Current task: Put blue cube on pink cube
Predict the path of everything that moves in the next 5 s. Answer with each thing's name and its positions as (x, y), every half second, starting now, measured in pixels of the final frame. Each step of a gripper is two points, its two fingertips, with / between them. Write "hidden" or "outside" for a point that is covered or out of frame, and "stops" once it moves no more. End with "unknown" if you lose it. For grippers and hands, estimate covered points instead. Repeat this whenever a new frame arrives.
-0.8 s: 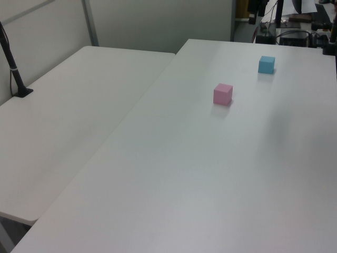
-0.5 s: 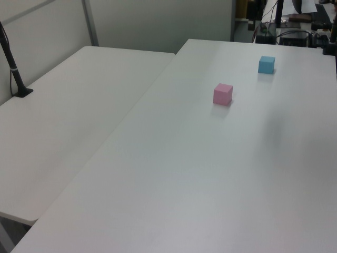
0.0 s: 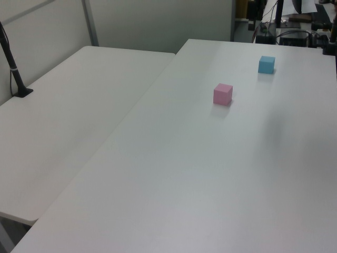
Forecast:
blue cube: (266, 65) (266, 65) (266, 65) (266, 65) (266, 65) (266, 65) (266, 65) (266, 65) (266, 64) (265, 48) (264, 35)
gripper: (259, 21)/(252, 30) (267, 17)/(260, 27) (276, 21)/(270, 31) (277, 40)/(273, 49) (267, 52)/(263, 60) (272, 49)/(266, 58) (268, 54)/(263, 64) (272, 54)/(267, 64) (271, 60)/(268, 67) (271, 44)/(268, 50) (268, 30)/(265, 35)

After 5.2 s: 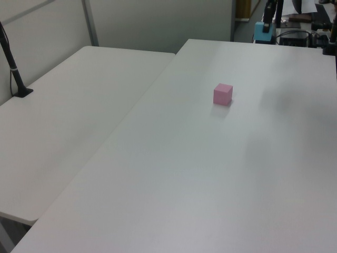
blue cube: (263, 32) (252, 36) (231, 58) (222, 69) (220, 76) (221, 80) stops
gripper: (268, 28)/(266, 32) (256, 33)/(254, 38) (236, 55)/(232, 60) (226, 65)/(223, 72) (225, 71)/(221, 78) (227, 76)/(223, 83) (228, 74)/(222, 84) (233, 57)/(224, 69) (259, 23)/(248, 32) (264, 19)/(259, 27) (258, 26)/(252, 33)

